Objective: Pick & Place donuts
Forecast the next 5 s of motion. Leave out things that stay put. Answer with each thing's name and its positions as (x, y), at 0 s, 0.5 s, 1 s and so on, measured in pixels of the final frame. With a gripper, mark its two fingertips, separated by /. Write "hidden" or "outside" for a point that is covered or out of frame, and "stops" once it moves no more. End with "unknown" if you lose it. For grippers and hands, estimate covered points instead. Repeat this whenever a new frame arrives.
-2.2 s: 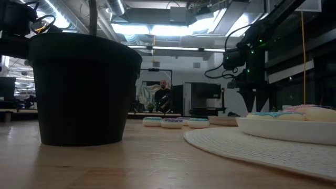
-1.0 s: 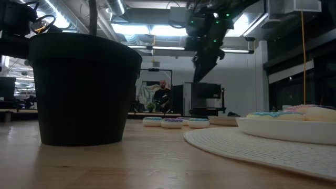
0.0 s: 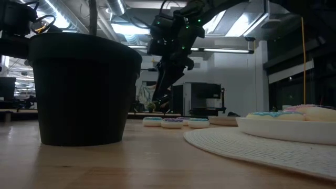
blue frosted donut: (152, 122) (152, 122) (152, 122) (152, 122) (151, 122) (154, 115) (153, 88) (158, 77) (168, 81) (182, 85) (197, 89)
right gripper: (152, 101)/(156, 101) (152, 108)/(152, 107) (151, 114)/(148, 112) (152, 120)/(148, 118) (151, 121)/(149, 119) (154, 113)/(152, 112) (154, 85)/(152, 85) (161, 74)/(159, 74) (170, 78)/(169, 78) (184, 82)/(182, 82) (200, 87)/(198, 87)

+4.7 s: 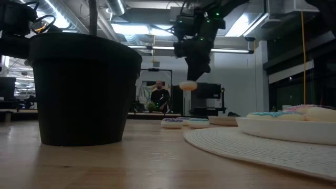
blue frosted donut: (188, 86) (203, 92) (217, 99) (226, 108) (227, 112) (229, 117) hidden hidden hidden hidden hidden
right gripper: (191, 83)/(189, 82) (207, 90)/(204, 89) (221, 98)/(218, 97) (230, 106)/(226, 105) (232, 110)/(228, 109) (235, 113)/(229, 114) (235, 110)/(229, 110) (230, 94)/(227, 94) (227, 77)/(225, 77) (214, 71)/(210, 72) (194, 73)/(189, 73)

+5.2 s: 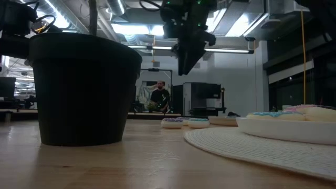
purple frosted donut: (172, 123) (172, 123) (172, 123) (172, 123) (172, 121) (173, 110) (181, 104) (188, 99) (199, 96) (215, 105) (220, 112)
right gripper: (186, 75)/(180, 76) (175, 88)/(170, 89) (174, 106)/(169, 106) (174, 121)/(167, 120) (173, 119)/(169, 118) (174, 108)/(170, 107) (183, 102)/(179, 102) (192, 97)/(188, 96) (203, 94)/(199, 94) (220, 104)/(216, 103) (224, 111)/(221, 110)

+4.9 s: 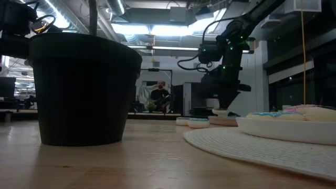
right gripper: (224, 111)/(221, 110) (224, 112)/(220, 111) (225, 114)/(219, 113) (222, 110)/(217, 110) (216, 99)/(211, 99) (207, 94)/(202, 95) (199, 97)/(193, 97) (194, 106)/(186, 107) (191, 114)/(182, 115) (191, 120)/(184, 120) (192, 119)/(187, 118)

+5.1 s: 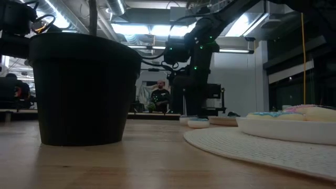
purple frosted donut: (188, 119) (184, 96) (178, 75) (193, 82) (212, 92) (238, 104) (250, 113) hidden hidden hidden hidden
right gripper: (192, 118)/(188, 117) (187, 94)/(184, 93) (182, 72)/(179, 72) (197, 79)/(193, 79) (217, 90)/(213, 89) (243, 102)/(238, 102) (259, 115)/(253, 114) (261, 117)/(254, 117) (257, 114)/(250, 113) (251, 109)/(244, 108) (236, 102)/(230, 102)

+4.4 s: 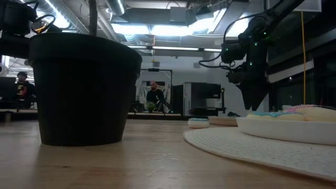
right gripper: (255, 111)/(247, 110) (240, 104)/(234, 104) (225, 97)/(220, 97) (218, 98)/(212, 98) (214, 106)/(206, 104) (210, 112)/(200, 111) (207, 118)/(195, 117) (205, 120)/(193, 121) (203, 121)/(192, 124) (203, 121)/(192, 124) (204, 118)/(194, 119)

